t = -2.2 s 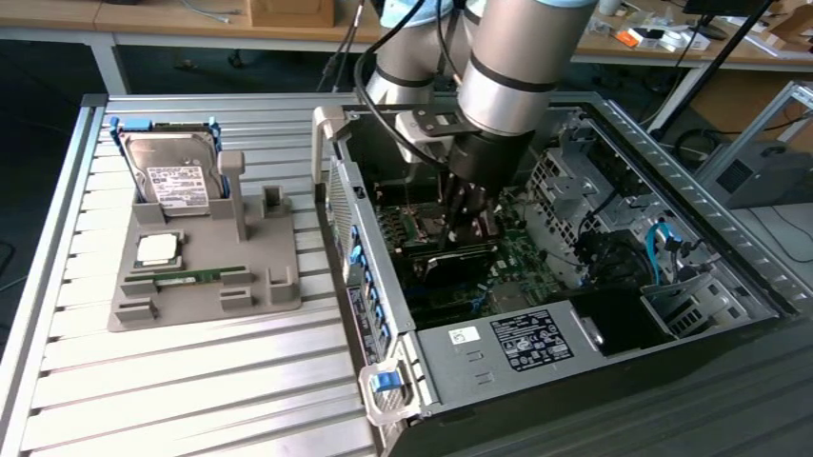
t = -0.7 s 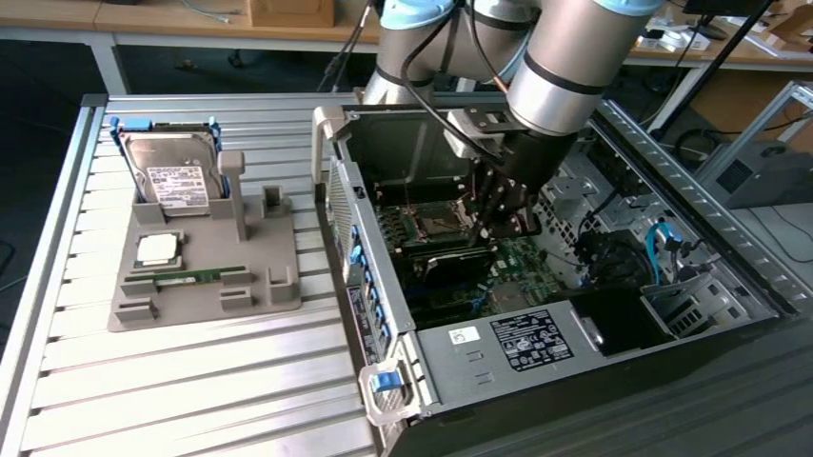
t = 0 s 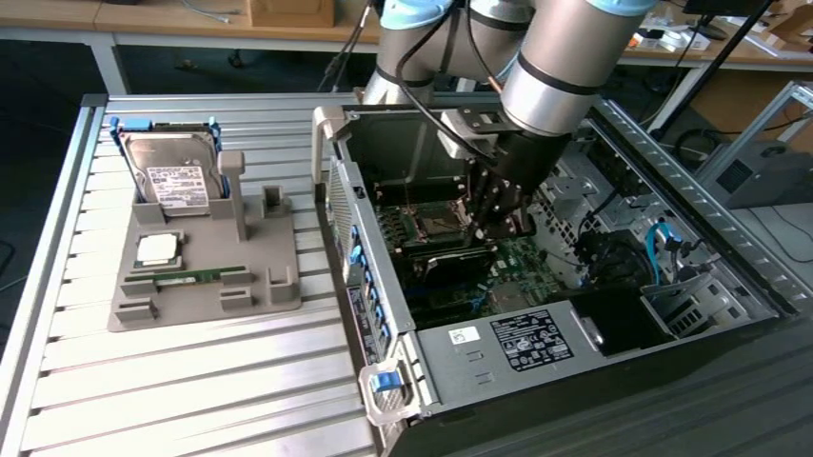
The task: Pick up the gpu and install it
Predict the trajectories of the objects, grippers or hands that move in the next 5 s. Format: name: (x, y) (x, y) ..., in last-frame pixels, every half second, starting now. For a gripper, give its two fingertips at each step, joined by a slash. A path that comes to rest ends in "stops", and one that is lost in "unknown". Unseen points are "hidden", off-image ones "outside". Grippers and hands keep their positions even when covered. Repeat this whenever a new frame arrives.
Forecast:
gripper: (472, 243)/(472, 243) (447, 247)/(447, 247) (438, 251)/(438, 251) (426, 256)/(426, 257) (423, 258)/(424, 259) (422, 259)/(422, 260) (419, 260)/(419, 260) stops

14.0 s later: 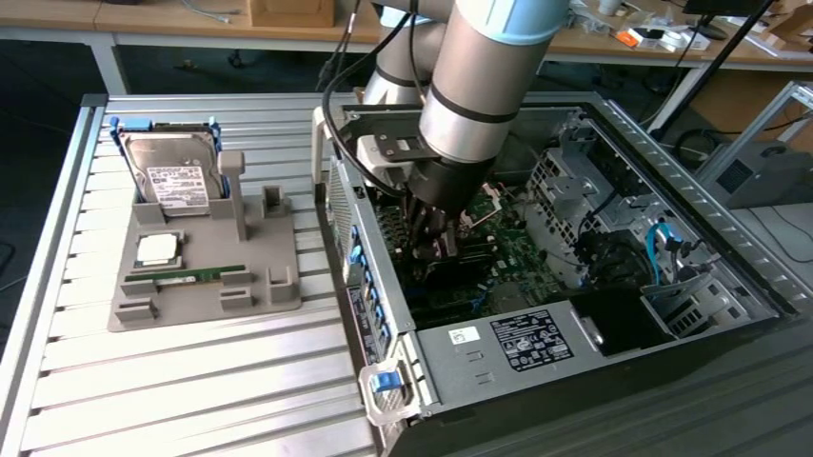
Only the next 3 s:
gripper: (413, 261)/(413, 261) (418, 253)/(418, 254) (432, 252)/(433, 252) (449, 249)/(450, 250) (464, 247)/(464, 248) (477, 245)/(477, 246) (486, 244)/(486, 244)

